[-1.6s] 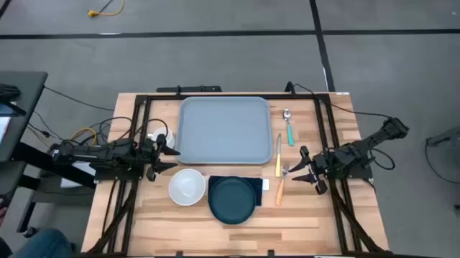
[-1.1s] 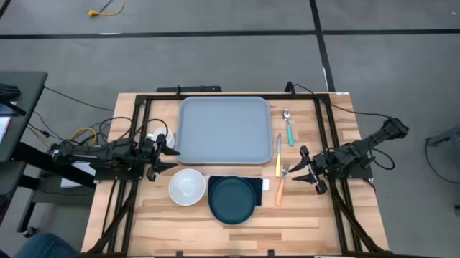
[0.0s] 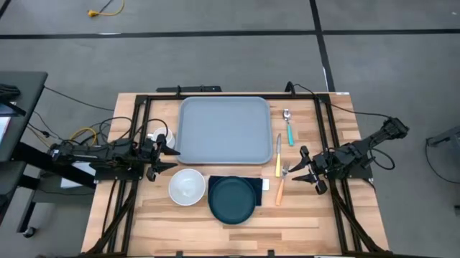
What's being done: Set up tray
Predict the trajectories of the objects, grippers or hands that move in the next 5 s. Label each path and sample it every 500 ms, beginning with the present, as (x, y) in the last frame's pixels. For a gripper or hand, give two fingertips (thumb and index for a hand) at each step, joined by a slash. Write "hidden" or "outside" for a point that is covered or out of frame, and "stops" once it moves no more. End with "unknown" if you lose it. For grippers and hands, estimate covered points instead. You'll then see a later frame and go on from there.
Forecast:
robot's left gripper: (180, 155)/(178, 165) (180, 155)/(178, 165) (180, 155)/(178, 165) (180, 155)/(178, 165) (180, 155)/(178, 165) (180, 154)/(178, 164) (180, 151)/(179, 161) (179, 151)/(177, 162) (182, 149)/(182, 159) (176, 131)/(180, 140) (181, 152)/(179, 163)
robot's right gripper: (292, 179)/(289, 173) (291, 179)/(289, 173) (292, 179)/(289, 173) (292, 179)/(289, 173) (292, 179)/(289, 173) (292, 179)/(289, 173) (292, 179)/(289, 173) (290, 170)/(289, 163) (304, 156)/(305, 147) (313, 139)/(313, 131) (294, 108)/(299, 104)

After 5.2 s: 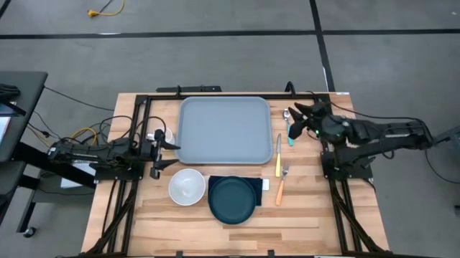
robot's left gripper: (181, 149)/(180, 160) (181, 148)/(180, 159) (181, 148)/(180, 159) (181, 148)/(180, 159) (179, 146)/(178, 157) (173, 130)/(175, 139) (166, 121)/(172, 129) (165, 135)/(168, 145) (163, 139)/(164, 150) (161, 144)/(163, 154) (160, 144)/(163, 153)
robot's right gripper: (288, 108)/(293, 104) (291, 117)/(297, 115) (284, 129)/(289, 126) (254, 139)/(257, 134) (240, 156)/(241, 149) (243, 143)/(244, 136) (242, 144)/(243, 137) (243, 149)/(244, 142) stops

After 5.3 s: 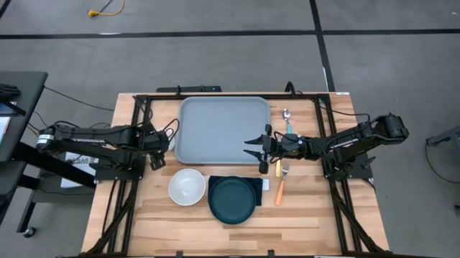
white mug: (163, 138) (163, 138) (163, 138) (163, 138) (163, 138) hidden (180, 117) (190, 102) (196, 102) (192, 104) (191, 104)
robot's left gripper: (160, 144)/(163, 153) (159, 144)/(162, 153) (158, 143)/(161, 152) (159, 147)/(160, 149) (160, 148)/(160, 148) (165, 146)/(165, 146) (182, 128)/(182, 128) (188, 113)/(188, 113) (192, 109)/(192, 109) (188, 110)/(188, 110) (188, 111)/(188, 111)

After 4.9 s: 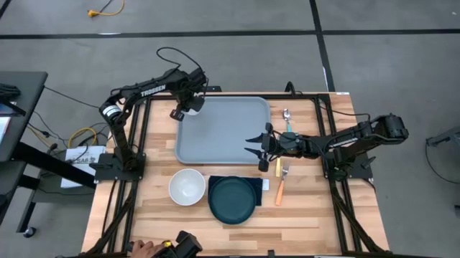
human hand: (140, 241)/(165, 244) (141, 241)/(169, 239) (141, 242)/(171, 236) (140, 243)/(171, 235) (138, 246)/(170, 236) (134, 248)/(167, 240) (132, 251)/(165, 243) outside outside outside outside
robot's left gripper: (188, 111)/(188, 111) (190, 110)/(190, 110) (190, 109)/(190, 110) (190, 109)/(190, 110) (191, 107)/(189, 111) (190, 106)/(188, 111) (186, 110)/(185, 115) (205, 118)/(201, 121) (182, 146)/(175, 149) (177, 166)/(169, 169) (178, 173)/(170, 176)
robot's right gripper: (244, 148)/(246, 141) (244, 148)/(246, 141) (245, 148)/(246, 141) (245, 148)/(246, 141) (245, 148)/(246, 142) (245, 148)/(246, 142) (245, 148)/(246, 142) (244, 149)/(245, 143) (243, 153)/(244, 147) (244, 165)/(245, 158) (242, 167)/(242, 161)

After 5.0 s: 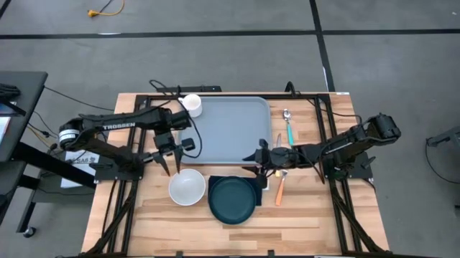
robot's left gripper: (178, 173)/(170, 176) (187, 176)/(179, 179) (229, 148)/(227, 154) (208, 152)/(208, 159) (190, 153)/(189, 160) (190, 161)/(188, 168) stops
robot's right gripper: (242, 167)/(242, 161) (241, 175)/(241, 168) (241, 182)/(240, 175) (244, 183)/(244, 177) (245, 178)/(246, 171) (246, 176)/(248, 171) (243, 177)/(245, 172) (238, 181)/(240, 176) (238, 183)/(240, 178) (240, 182)/(242, 176) (241, 179)/(241, 179)

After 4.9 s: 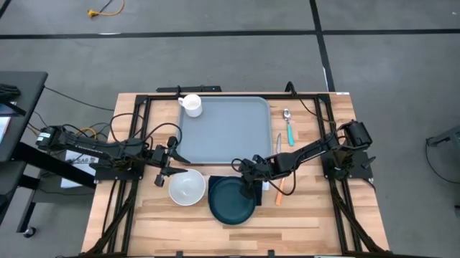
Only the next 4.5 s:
dark teal plate: (232, 200) (234, 201) (238, 194) (232, 166) (220, 139) (210, 133) (210, 131) (208, 133) stops
robot's right gripper: (241, 180)/(241, 178) (241, 180)/(241, 179) (241, 172)/(241, 172) (236, 144)/(236, 144) (232, 115)/(232, 115) (223, 117)/(223, 117) (221, 116)/(221, 116) (220, 116)/(220, 116) stops

